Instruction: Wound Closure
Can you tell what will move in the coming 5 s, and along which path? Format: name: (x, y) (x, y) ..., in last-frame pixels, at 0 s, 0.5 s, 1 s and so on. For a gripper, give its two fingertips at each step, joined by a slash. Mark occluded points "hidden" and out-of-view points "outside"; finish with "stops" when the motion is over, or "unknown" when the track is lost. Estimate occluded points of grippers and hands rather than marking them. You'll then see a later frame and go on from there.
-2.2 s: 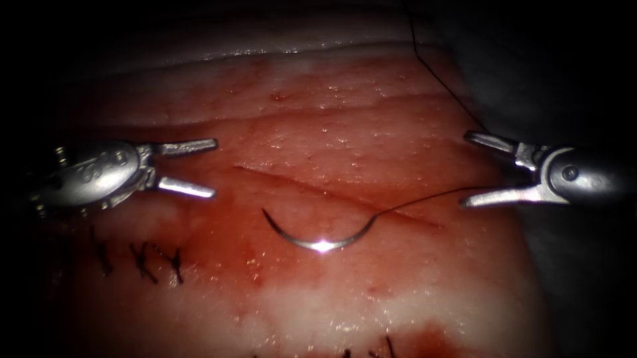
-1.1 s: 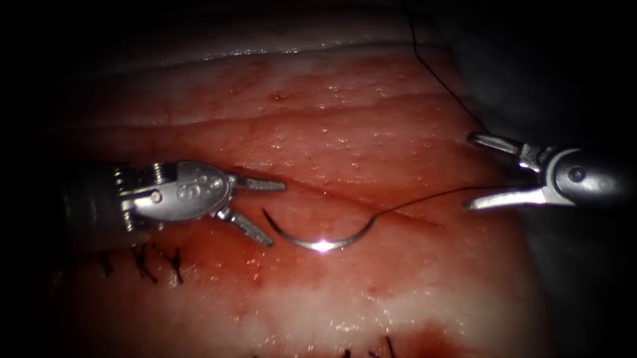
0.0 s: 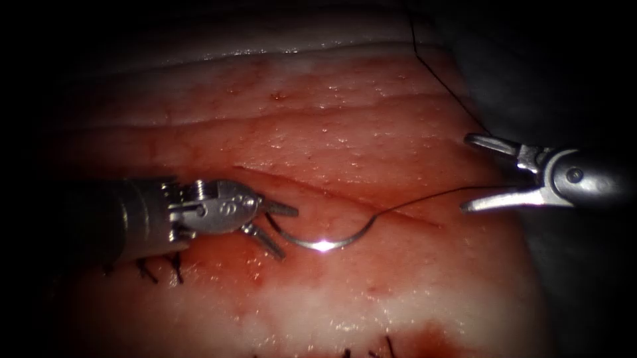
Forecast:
curved suture needle: (318, 240) (313, 204) (313, 166) (318, 153) (325, 154) (334, 164) (341, 170) (346, 169) (344, 167) (337, 168) (324, 174)
black suture thread: (455, 112) (430, 96) (421, 56) (416, 47) (418, 45) (420, 46) (419, 47) (417, 47) (410, 47) (403, 50) (396, 57)
left gripper: (298, 213)/(283, 258) (284, 211)/(282, 225) (280, 177)/(281, 193) (285, 164)/(287, 181) (292, 163)/(291, 181) (301, 172)/(299, 191) (302, 161)/(308, 204) (297, 132)/(314, 217) (310, 146)/(319, 219) (325, 167)/(325, 211) (332, 186)/(332, 195)
right gripper: (466, 137)/(463, 208) (455, 134)/(448, 202) (417, 132)/(401, 178) (405, 129)/(386, 163) (387, 134)/(364, 164) (367, 126)/(341, 153) (357, 118)/(336, 139) (353, 108)/(345, 123) (351, 103)/(344, 119) (345, 102)/(339, 121) (335, 105)/(330, 126)

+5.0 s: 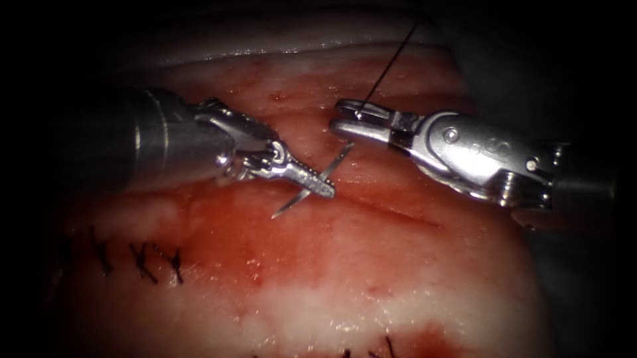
curved suture needle: (324, 174) (325, 169) (326, 165) (328, 168) (332, 161) (325, 145) (319, 137) (315, 137) (311, 138) (308, 141) (313, 137)
black suture thread: (396, 57) (377, 52) (358, 48) (360, 46) (402, 47) (399, 44) (386, 40) (376, 37) (362, 35) (346, 33) (353, 33)
left gripper: (332, 186)/(332, 195) (341, 177)/(341, 186) (349, 168)/(349, 177) (350, 169)/(351, 178) (320, 135)/(346, 193) (292, 131)/(309, 189) (295, 139)/(303, 178) (318, 150)/(322, 168) (332, 157)/(334, 162) (333, 160)/(335, 165) (321, 154)/(324, 178)
right gripper: (335, 105)/(330, 126) (343, 90)/(321, 122) (350, 75)/(311, 118) (340, 87)/(309, 122) (337, 98)/(322, 118) (322, 89)/(312, 106) (311, 80)/(299, 106) (305, 77)/(291, 114) (307, 70)/(285, 118) (314, 64)/(285, 116) (308, 73)/(292, 103)

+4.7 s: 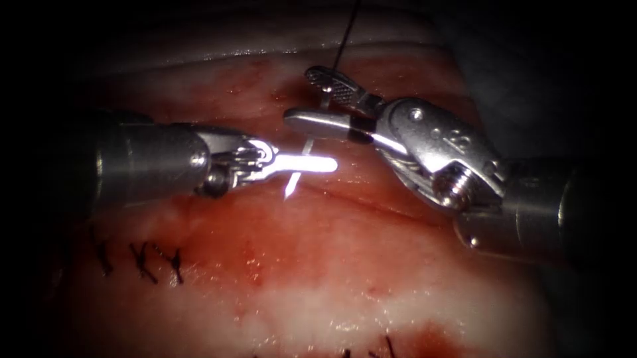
curved suture needle: (310, 142) (316, 133) (302, 130) (294, 115) (289, 103) (289, 94) (286, 95) (286, 96) (284, 103) (278, 128) (278, 156)
black suture thread: (347, 35) (357, 32) (319, 32) (297, 29) (282, 26) (270, 26) (264, 32) (260, 35) (260, 45) (269, 67) (284, 91)
left gripper: (334, 162)/(336, 166) (311, 149)/(316, 186) (233, 123)/(243, 220) (229, 137)/(241, 202) (250, 159)/(257, 201) (269, 191)/(275, 232) (266, 203)/(271, 246) (262, 207)/(266, 252) (257, 206)/(262, 255) (251, 204)/(256, 256) (249, 204)/(254, 256)
right gripper: (307, 73)/(285, 116) (309, 73)/(297, 94) (292, 76)/(284, 91) (280, 71)/(274, 83) (273, 63)/(269, 75) (275, 55)/(271, 68) (274, 56)/(269, 71) (275, 59)/(270, 75) (273, 68)/(267, 84) (267, 95)/(262, 111) (267, 121)/(262, 136)

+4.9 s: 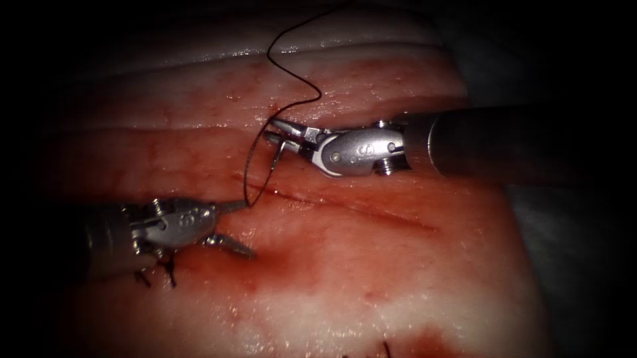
curved suture needle: (279, 155) (273, 158) (267, 160) (265, 165) (265, 182) (266, 178) (264, 158) (264, 142) (267, 137) (261, 143) (256, 145)
black suture thread: (288, 93) (270, 81) (253, 69) (244, 64) (262, 83) (272, 64) (273, 47) (274, 38) (279, 34) (277, 36) (270, 38)
right gripper: (269, 120)/(264, 135) (262, 125)/(257, 139) (256, 129)/(249, 143) (254, 136)/(246, 150) (255, 159)/(248, 173) (260, 152)/(253, 167) (259, 124)/(251, 137) (259, 103)/(250, 117) (259, 112)/(254, 119) (251, 122)/(247, 128) (250, 106)/(237, 124)

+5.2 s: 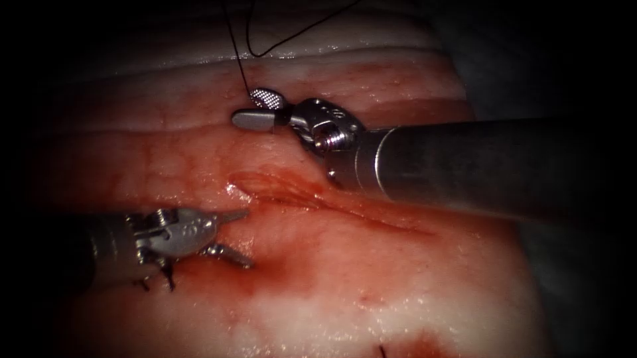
curved suture needle: (254, 144) (261, 141) (266, 139) (267, 142) (259, 152) (255, 160) (269, 156) (271, 157) (271, 156) (270, 158) (266, 165)
black suture thread: (267, 39) (277, 35) (289, 34) (301, 34) (306, 39) (299, 45) (302, 42) (305, 42) (302, 40) (301, 44) (294, 53)
left gripper: (247, 214)/(252, 265) (247, 214)/(251, 266) (247, 214)/(251, 266) (246, 214)/(251, 265) (244, 213)/(249, 265) (236, 205)/(238, 253) (229, 192)/(227, 224) (259, 198)/(253, 234) (265, 196)/(261, 224) (260, 201)/(257, 219) (257, 203)/(252, 217)
right gripper: (251, 92)/(232, 119) (266, 82)/(245, 115) (265, 82)/(254, 102) (261, 89)/(255, 99) (251, 106)/(245, 114) (247, 115)/(240, 126) (264, 104)/(254, 123) (270, 103)/(265, 117) (272, 98)/(268, 106) (275, 98)/(269, 110) (273, 95)/(261, 117)

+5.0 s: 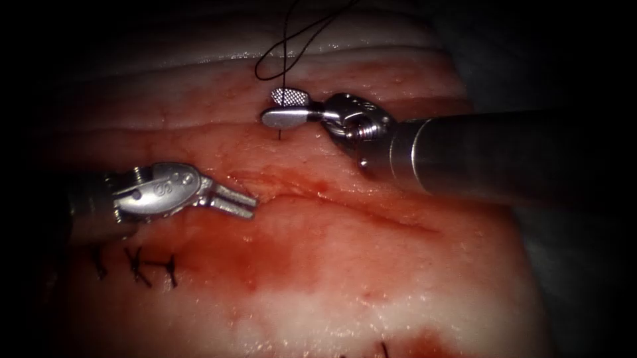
curved suture needle: (266, 165) (250, 204) (223, 229) (215, 144) (208, 60) (215, 38) (254, 127) (263, 144) (270, 161) (274, 160) (279, 165)
black suture thread: (294, 53) (304, 68) (304, 85) (286, 82) (269, 79) (269, 79) (273, 83) stops
left gripper: (257, 203)/(252, 217) (238, 207)/(231, 221) (204, 215)/(195, 230) (208, 154)/(203, 171) (212, 92)/(210, 112) (219, 64)/(217, 84) (275, 176)/(272, 190) (289, 199)/(286, 212) (292, 222)/(288, 236) (296, 220)/(292, 234) (301, 225)/(296, 238)
right gripper: (273, 95)/(261, 117) (283, 97)/(274, 122) (307, 116)/(301, 142) (316, 126)/(310, 152) (325, 135)/(318, 161) (321, 134)/(315, 159) (326, 124)/(317, 147) (314, 126)/(305, 144) (285, 131)/(277, 146) (275, 135)/(268, 152) (265, 138)/(258, 154)

